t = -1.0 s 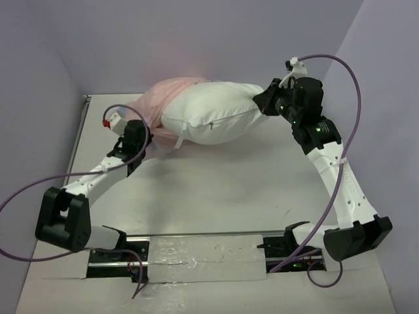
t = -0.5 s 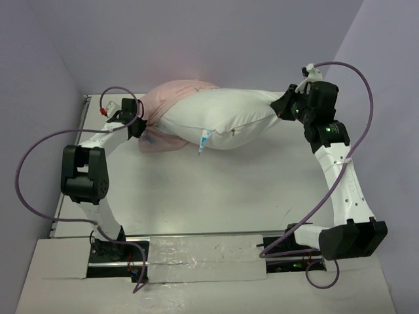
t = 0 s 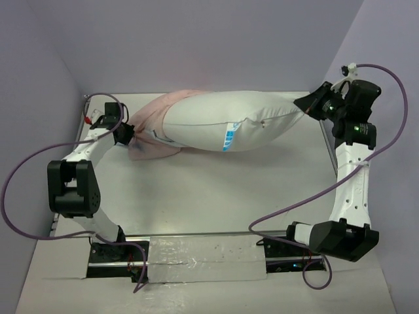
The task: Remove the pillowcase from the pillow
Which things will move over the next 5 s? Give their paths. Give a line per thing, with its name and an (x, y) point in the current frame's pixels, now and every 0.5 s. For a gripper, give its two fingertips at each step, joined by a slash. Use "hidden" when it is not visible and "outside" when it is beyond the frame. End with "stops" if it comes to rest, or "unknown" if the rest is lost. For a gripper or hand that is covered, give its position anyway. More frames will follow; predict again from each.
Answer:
white pillow: (221, 122) (221, 121) (214, 127) (181, 179) (181, 187) (186, 187) (222, 134) (291, 108) (259, 118) (239, 137) (225, 150)
pink pillowcase: (162, 126) (150, 137) (148, 142) (144, 132) (143, 132) (142, 132) (136, 120) (156, 130) (156, 132) (149, 133) (143, 134)
robot's left gripper: (130, 136)/(130, 136) (112, 147)/(112, 147) (91, 156)/(91, 156) (96, 139)/(96, 139) (106, 134)/(106, 134) (102, 137)/(102, 137) (94, 134)/(94, 134) (81, 139)/(81, 139) (85, 142)/(98, 121) (74, 142)/(86, 118) (77, 148)/(89, 125)
robot's right gripper: (299, 101)/(299, 101) (309, 92)/(310, 93) (356, 56)/(356, 56) (265, 73)/(275, 69) (174, 175)/(187, 157) (172, 169)/(172, 169) (251, 95)/(251, 95) (304, 68)/(304, 68) (234, 133)/(254, 125) (254, 123)/(278, 126) (268, 143)/(290, 149)

